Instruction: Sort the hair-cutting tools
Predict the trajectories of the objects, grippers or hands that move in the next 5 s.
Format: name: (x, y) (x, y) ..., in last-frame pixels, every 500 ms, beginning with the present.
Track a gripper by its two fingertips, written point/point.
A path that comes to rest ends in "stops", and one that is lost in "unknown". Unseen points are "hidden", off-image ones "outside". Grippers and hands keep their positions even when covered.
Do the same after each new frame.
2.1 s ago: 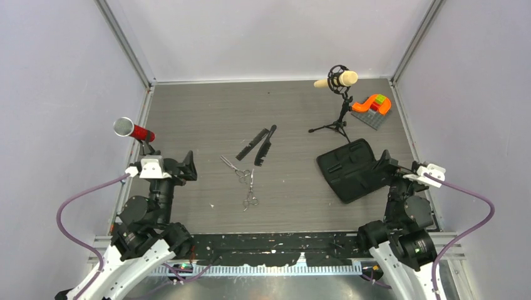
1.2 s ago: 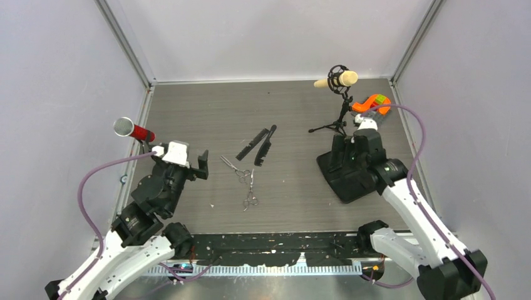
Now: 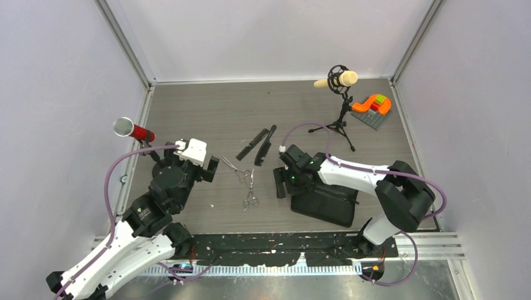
black zip tool case: (325, 193) (324, 192) (324, 191) (324, 191) (324, 191) (324, 191) (324, 191) (324, 191) (324, 191) (308, 188) (302, 189)
silver scissors: (237, 170) (237, 170) (237, 170) (237, 170) (237, 170) (235, 171) (229, 173) (225, 172) (225, 173) (229, 173) (241, 178)
robot's left gripper: (185, 145)/(213, 155) (222, 144)/(246, 155) (236, 148)/(256, 156) (234, 155)/(252, 159) (228, 165)/(245, 163) (228, 168)/(240, 166) (227, 169)/(228, 169) (224, 162)/(225, 162) (226, 164)/(227, 164) (230, 167)/(231, 167) (243, 172)/(244, 172)
robot's right gripper: (279, 198)/(295, 194) (283, 178)/(303, 173) (303, 183)/(325, 180) (310, 184)/(332, 182) (310, 184)/(332, 181) (312, 185)/(334, 183) (313, 186)/(335, 184) (326, 177)/(349, 181) (325, 179)/(346, 183) (296, 180)/(316, 179) (283, 169)/(299, 167)

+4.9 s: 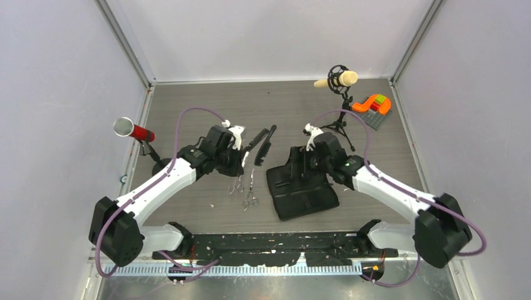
silver scissors: (240, 177) (255, 179) (263, 182) (269, 182) (271, 180) (276, 171) (276, 161) (276, 159) (276, 160) (270, 165) (266, 173)
robot's left gripper: (241, 171)/(242, 172) (258, 176)/(258, 176) (267, 177)/(268, 178) (275, 175)/(275, 175) (272, 173)/(275, 175) (243, 165)/(259, 166) (249, 166)/(260, 163) (258, 161)/(260, 159) (261, 159)/(262, 158) (251, 161)/(252, 160) (251, 171)/(252, 171)
robot's right gripper: (284, 173)/(301, 170) (276, 160)/(289, 160) (270, 160)/(279, 162) (271, 162)/(276, 163) (275, 161)/(275, 161) (283, 153)/(283, 153) (286, 142)/(286, 141) (287, 139)/(287, 138) (288, 137)/(288, 137) (299, 141)/(303, 141) (313, 154)/(326, 157)

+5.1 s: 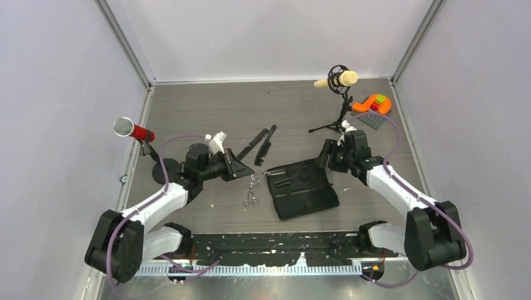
silver scissors: (266, 175) (265, 177) (266, 175) (266, 176) (266, 177) (269, 177) (264, 176) (261, 180) stops
robot's left gripper: (252, 171)/(253, 170) (253, 172)/(254, 172) (254, 169)/(255, 169) (254, 173)/(255, 173) (255, 176)/(256, 176) (259, 179)/(259, 178) (253, 179)/(253, 178) (248, 182)/(248, 181) (239, 188)/(247, 183) (240, 182)/(251, 183) (249, 188)/(255, 190)
robot's right gripper: (315, 162)/(328, 165) (321, 174)/(328, 175) (322, 174)/(326, 174) (322, 174)/(325, 174) (322, 173)/(324, 174) (322, 174)/(324, 174) (318, 176)/(320, 176) stops

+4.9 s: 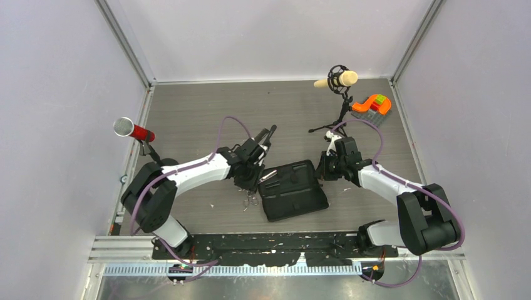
silver scissors: (258, 181) (258, 181) (258, 181) (259, 181) (256, 181) (257, 181) (259, 180) (263, 179) (268, 178) (272, 176) (274, 175)
robot's left gripper: (249, 188)/(255, 190) (249, 187)/(254, 189) (252, 186)/(253, 187) (255, 187)/(255, 187) (248, 185)/(248, 186) (252, 184)/(252, 184) (252, 184)/(252, 185) (258, 183)/(259, 183) (262, 182)/(262, 182) (267, 179)/(267, 179) (272, 178)/(272, 179)

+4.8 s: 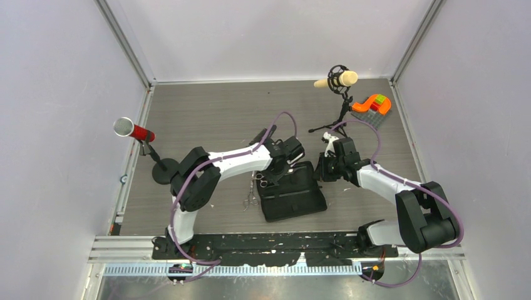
silver scissors: (251, 191) (251, 191) (251, 191) (251, 191) (251, 191) (251, 191) (251, 191) (250, 191) (244, 191) (237, 188) (246, 181)
robot's left gripper: (270, 179)/(270, 180) (272, 176)/(272, 176) (277, 175)/(277, 175) (278, 174)/(280, 176) (267, 168)/(279, 179) (241, 180)/(255, 188) (242, 183)/(251, 188) (245, 184)/(254, 189) (247, 186)/(249, 187) (236, 185)/(237, 185) (243, 172)/(244, 172)
robot's right gripper: (313, 178)/(314, 178) (312, 179)/(312, 178) (311, 179)/(312, 179) (311, 179)/(312, 179) (311, 179)/(313, 179) (315, 172)/(320, 171) (312, 168)/(330, 167) (319, 164)/(340, 163) (320, 160)/(343, 159) (303, 168)/(323, 165) (271, 183)/(288, 174)

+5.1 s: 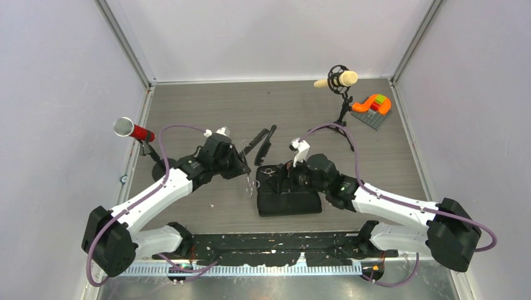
black zip tool case: (289, 190) (289, 190) (289, 190) (289, 190) (289, 190) (284, 193) (257, 195) (248, 195) stops
silver scissors: (281, 173) (281, 173) (281, 173) (281, 173) (281, 173) (278, 174) (259, 175) (251, 176) stops
silver scissors: (250, 178) (257, 171) (264, 164) (280, 161) (311, 163) (309, 164) (297, 174) (280, 189) (280, 195) stops
robot's left gripper: (247, 170)/(248, 170) (252, 162)/(253, 161) (244, 166)/(251, 162) (239, 184)/(254, 181) (252, 196)/(263, 197) (257, 198)/(257, 198) (224, 194)/(225, 194) (207, 184)/(220, 184) (218, 191)/(228, 191) stops
robot's right gripper: (265, 184)/(281, 175) (254, 186)/(264, 178) (259, 184)/(260, 183) (296, 169)/(297, 168) (313, 176)/(315, 176) (314, 179)/(315, 178) (303, 188)/(304, 187) (289, 201)/(290, 201) (289, 205)/(290, 204) (289, 204)/(290, 203) (285, 204)/(286, 204)

